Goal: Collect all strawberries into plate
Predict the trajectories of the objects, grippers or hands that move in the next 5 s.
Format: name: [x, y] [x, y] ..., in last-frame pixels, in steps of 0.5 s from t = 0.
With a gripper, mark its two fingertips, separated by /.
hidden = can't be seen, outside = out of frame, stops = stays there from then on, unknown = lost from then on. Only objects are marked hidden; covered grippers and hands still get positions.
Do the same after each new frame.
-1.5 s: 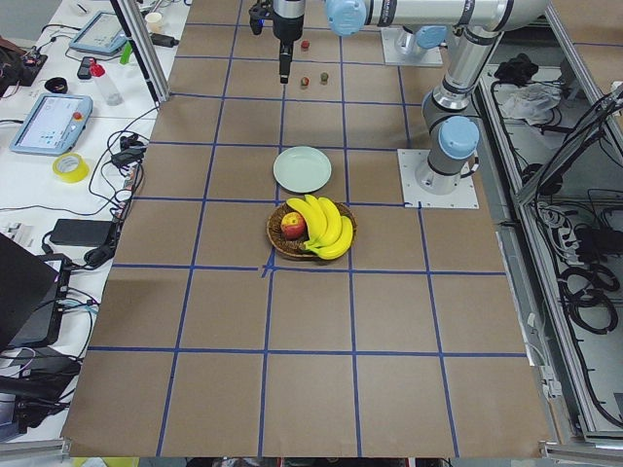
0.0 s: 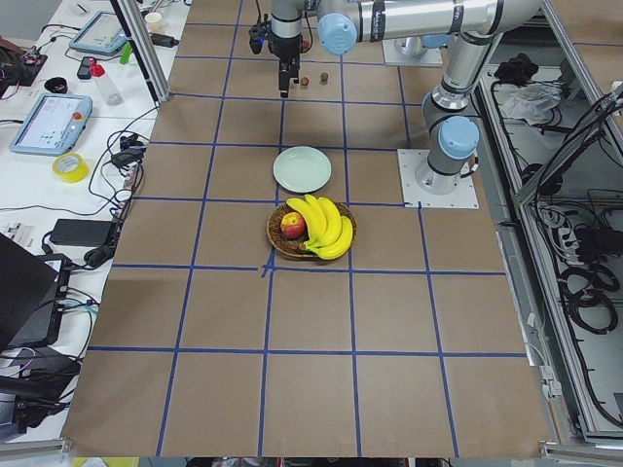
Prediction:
red strawberry: [305, 82] [305, 82] [305, 82] [304, 86] [304, 90] [304, 101] [304, 111] [303, 119] [304, 125] stops
robot's left gripper: [285, 99]/[287, 79] [282, 97]/[284, 78] [278, 90]/[281, 71] [281, 79]/[285, 60] [281, 79]/[285, 60] [280, 87]/[281, 67] [281, 89]/[281, 69] [284, 95]/[285, 75] [281, 106]/[281, 86] [280, 101]/[280, 82] [285, 106]/[284, 87]
robot's right gripper: [296, 85]/[297, 73] [302, 89]/[302, 77] [305, 89]/[305, 81] [305, 91]/[305, 87] [303, 100]/[304, 97] [304, 113]/[304, 111] [304, 115]/[305, 111] [300, 103]/[300, 95] [302, 80]/[300, 69] [313, 78]/[310, 64] [320, 85]/[317, 72]

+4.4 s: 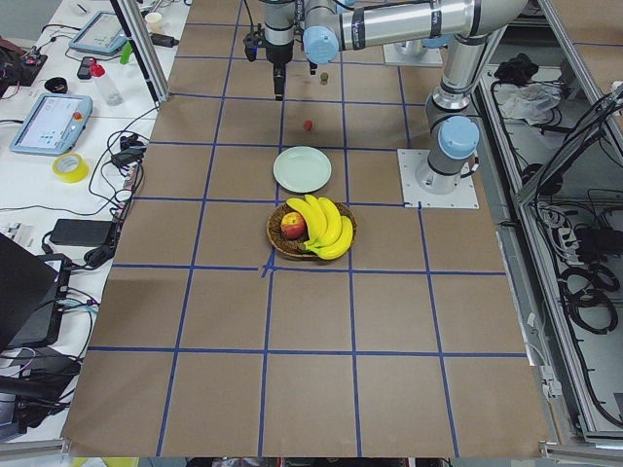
red strawberry: [308, 125] [308, 125] [308, 125] [308, 125] [307, 125] [307, 124] [306, 123] [301, 123] [289, 124] [282, 140] [280, 156]
red strawberry: [324, 77] [324, 77] hidden hidden hidden hidden hidden hidden hidden hidden [303, 114]
robot's left gripper: [280, 103]/[280, 84] [284, 104]/[283, 86] [288, 113]/[287, 95] [291, 122]/[289, 105] [300, 133]/[298, 115] [305, 132]/[303, 117] [306, 130]/[304, 121] [303, 127]/[303, 121] [291, 125]/[290, 119] [281, 142]/[281, 136] [283, 166]/[283, 159]
robot's right gripper: [311, 76]/[308, 63] [319, 84]/[316, 71] [322, 86]/[320, 75] [324, 86]/[323, 78] [322, 85]/[321, 81] [319, 92]/[318, 90] [313, 94]/[313, 92] [311, 94]/[311, 93] [308, 97]/[308, 95] [303, 108]/[303, 106] [302, 106]/[303, 101]

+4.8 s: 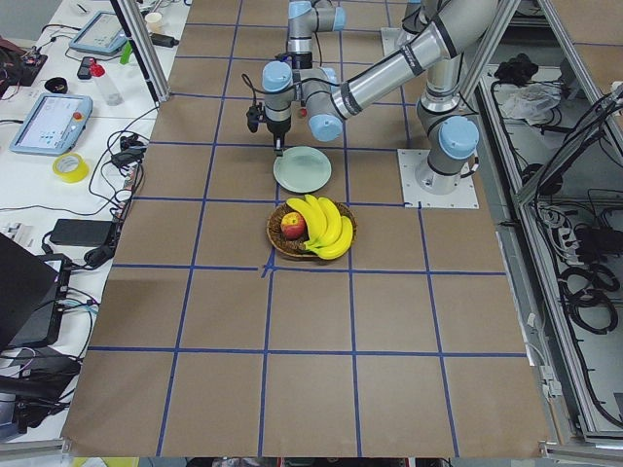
red strawberry: [278, 153] [283, 161] [288, 170] stops
red strawberry: [302, 112] [305, 117] [308, 122] [310, 125] [310, 125] [310, 125] [311, 125] [314, 125] [306, 132] [296, 139] [290, 153]
robot's left gripper: [280, 157]/[280, 150] [289, 174]/[289, 167] [296, 177]/[295, 167] [297, 163]/[296, 143] [307, 130]/[303, 113] [318, 130]/[308, 116] [319, 135]/[307, 122] [316, 134]/[309, 126] [312, 130]/[309, 126] [294, 136]/[292, 132] [287, 157]/[287, 152]
robot's right gripper: [303, 109]/[303, 106] [301, 94]/[300, 85] [298, 66]/[297, 53] [297, 48]/[296, 34] [298, 45]/[296, 32] [302, 51]/[300, 38] [304, 53]/[302, 43] [303, 51]/[302, 47] [299, 45]/[299, 41] [298, 51]/[298, 47] [291, 77]/[292, 73]

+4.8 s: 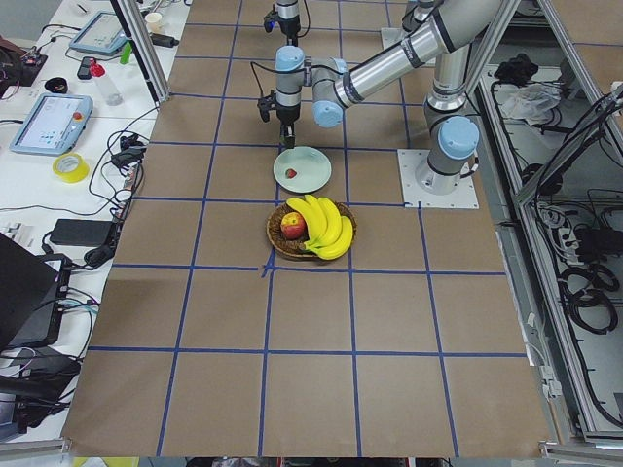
red strawberry: [289, 144] [292, 170] [297, 176] stops
red strawberry: hidden hidden hidden hidden hidden hidden hidden [298, 121] [297, 122] [297, 123] [289, 131]
robot's left gripper: [288, 149]/[287, 144] [293, 172]/[292, 166] [302, 180]/[301, 174] [302, 183]/[301, 166] [300, 172]/[299, 152] [302, 151]/[300, 130] [297, 127]/[302, 108] [292, 130]/[301, 112] [296, 132]/[302, 114] [299, 129]/[301, 120] [295, 125]/[297, 119]
robot's right gripper: [294, 66]/[295, 61] [287, 96]/[288, 92] [290, 115]/[291, 112] [294, 119]/[295, 114] [286, 95]/[287, 86] [277, 33]/[276, 22] outside outside outside stops

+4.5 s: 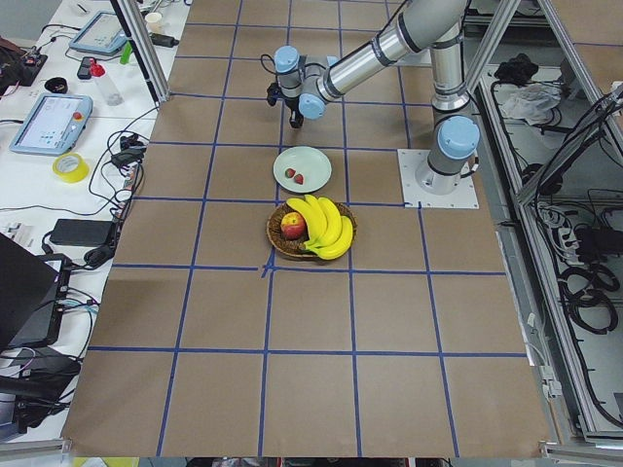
red strawberry: [297, 123] [288, 132] [279, 142] [277, 151] [294, 160] [306, 165] stops
robot's left gripper: [299, 129]/[301, 121] [294, 125]/[295, 118] [279, 127]/[281, 121] [283, 161]/[285, 154] [306, 174]/[307, 166] [306, 171]/[307, 161] [298, 162]/[301, 142] [295, 111]/[297, 92] [298, 75]/[299, 56] [290, 65]/[292, 46] [289, 72]/[291, 53]

